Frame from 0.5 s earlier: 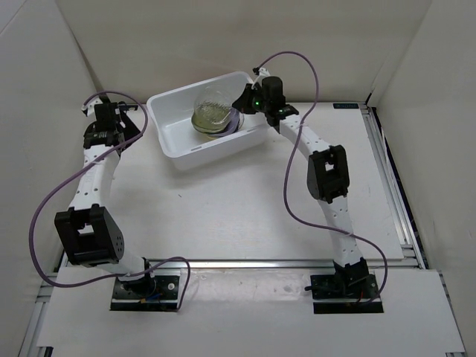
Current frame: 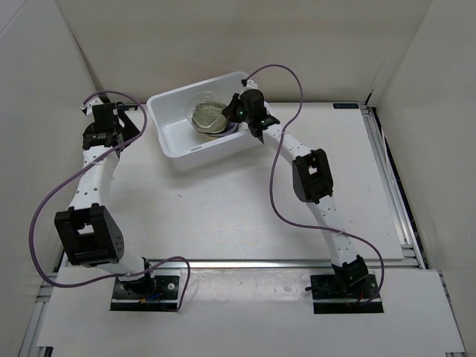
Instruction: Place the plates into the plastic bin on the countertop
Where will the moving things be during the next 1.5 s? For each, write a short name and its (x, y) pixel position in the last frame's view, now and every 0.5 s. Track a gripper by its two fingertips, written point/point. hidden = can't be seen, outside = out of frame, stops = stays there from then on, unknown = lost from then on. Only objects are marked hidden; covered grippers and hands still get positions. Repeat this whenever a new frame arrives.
robot's left gripper: (112, 149)/(132, 135) (111, 149)/(131, 135) (115, 148)/(135, 134) (120, 155)/(142, 142)
robot's right gripper: (224, 112)/(224, 112) (225, 110)/(232, 111) (220, 99)/(240, 97) (271, 111)/(293, 113)

